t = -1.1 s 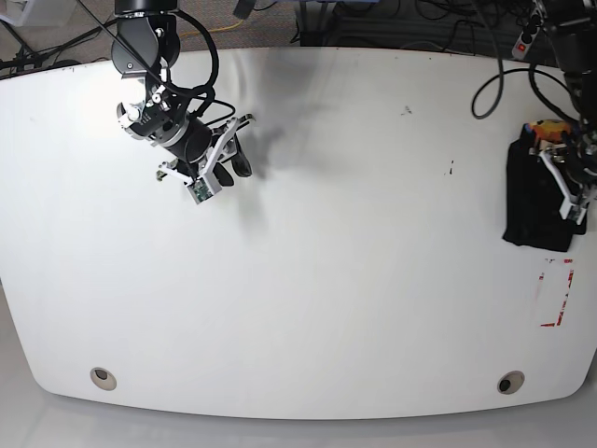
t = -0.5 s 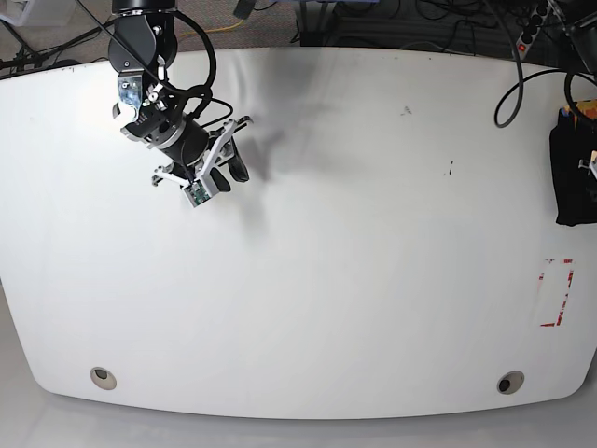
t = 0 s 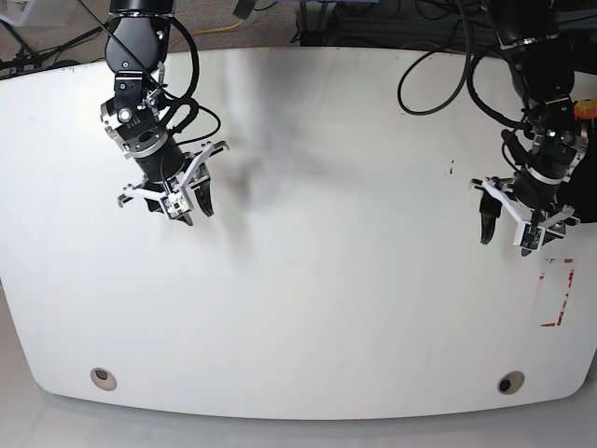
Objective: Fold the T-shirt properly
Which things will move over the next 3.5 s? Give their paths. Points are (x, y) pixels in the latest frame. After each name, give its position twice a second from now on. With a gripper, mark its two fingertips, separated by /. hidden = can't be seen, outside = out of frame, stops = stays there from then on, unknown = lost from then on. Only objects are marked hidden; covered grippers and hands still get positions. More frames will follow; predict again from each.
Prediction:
robot's left gripper: (526, 256)/(492, 247) (509, 184)/(474, 185) (482, 70)/(448, 71) (477, 1)/outside outside outside outside (434, 5)/(409, 3)
robot's right gripper: (205, 216)/(189, 223) (183, 177)/(167, 181) (163, 100)/(148, 103) (182, 17)/(167, 19) outside outside outside (227, 7)/(214, 7)

